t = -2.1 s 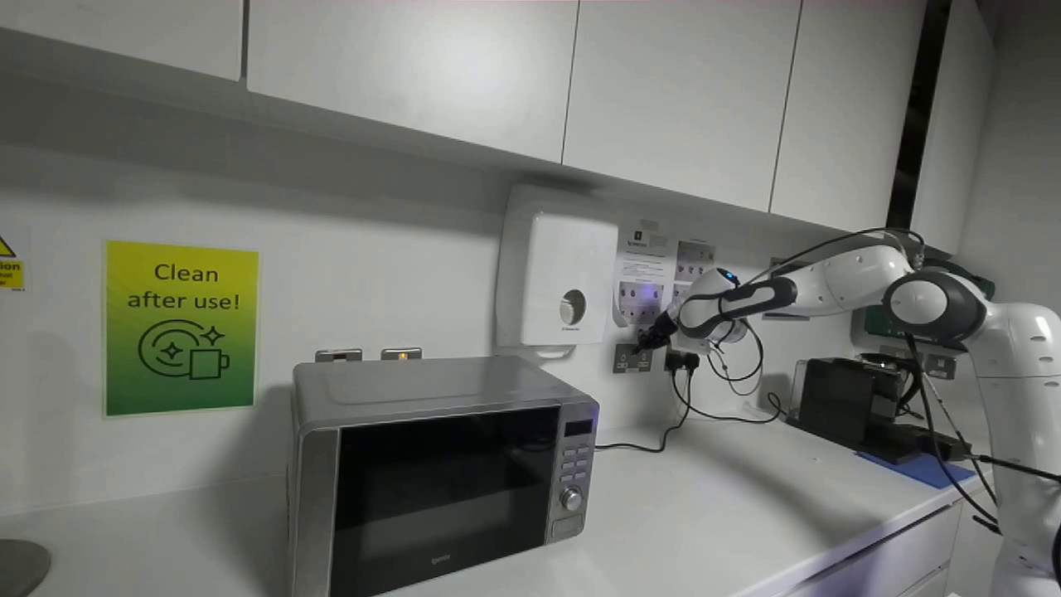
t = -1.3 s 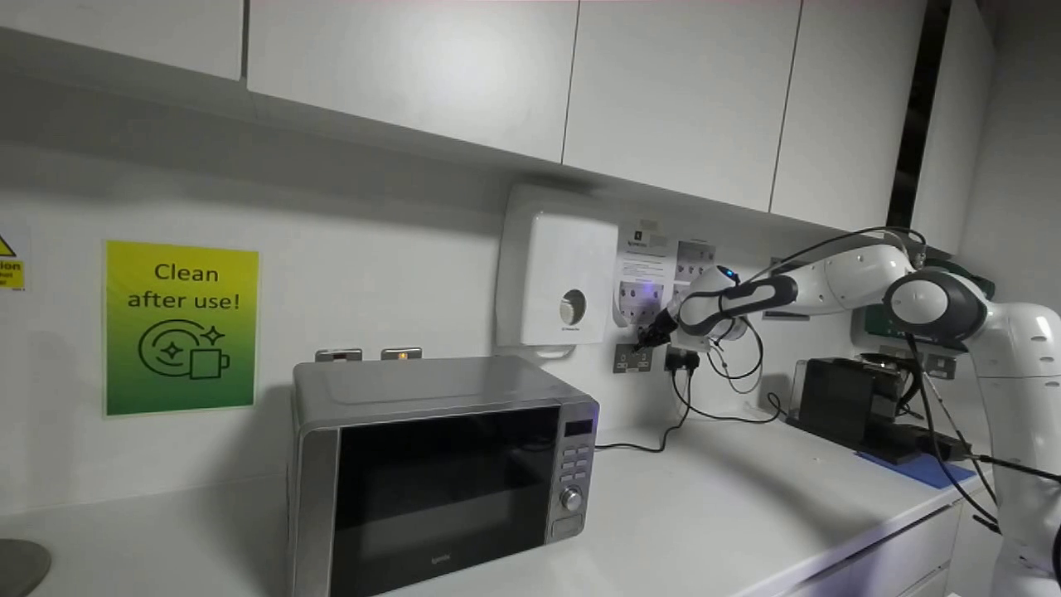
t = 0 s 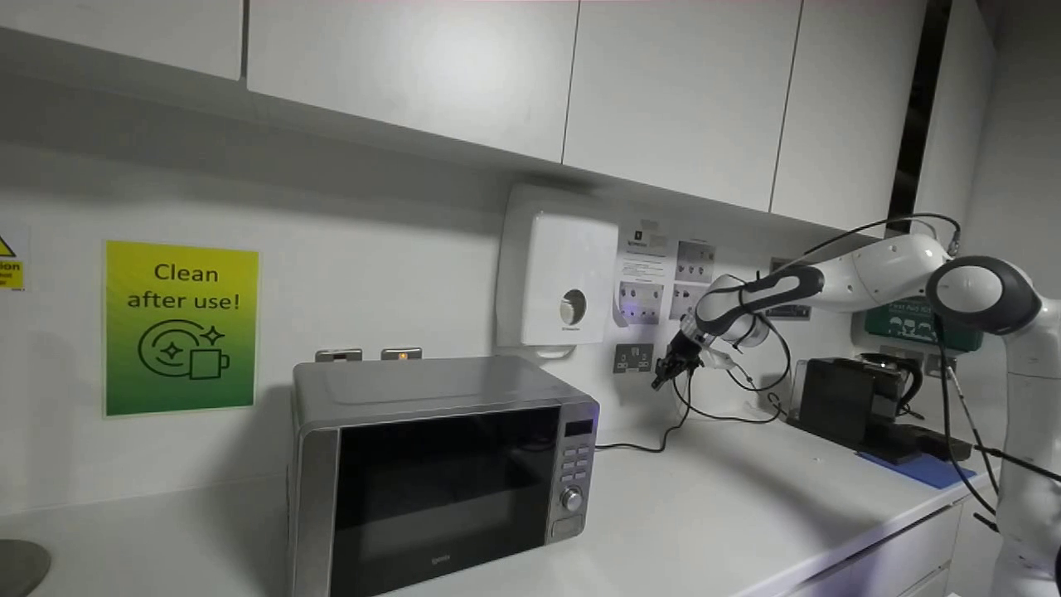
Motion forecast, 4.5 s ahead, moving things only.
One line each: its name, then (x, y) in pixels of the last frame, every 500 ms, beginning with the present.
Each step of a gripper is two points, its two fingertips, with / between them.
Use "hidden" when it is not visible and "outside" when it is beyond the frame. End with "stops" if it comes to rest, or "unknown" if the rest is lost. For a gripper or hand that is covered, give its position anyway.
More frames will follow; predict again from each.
gripper: (654, 389)/(653, 389) (672, 390)/(672, 390) (691, 385)/(691, 385) (712, 369)/(712, 369) (735, 356)/(735, 356) (750, 350)/(749, 350) (760, 365)/(760, 365) (782, 382)/(782, 382) (788, 392)/(787, 392) (793, 396)/(782, 397)

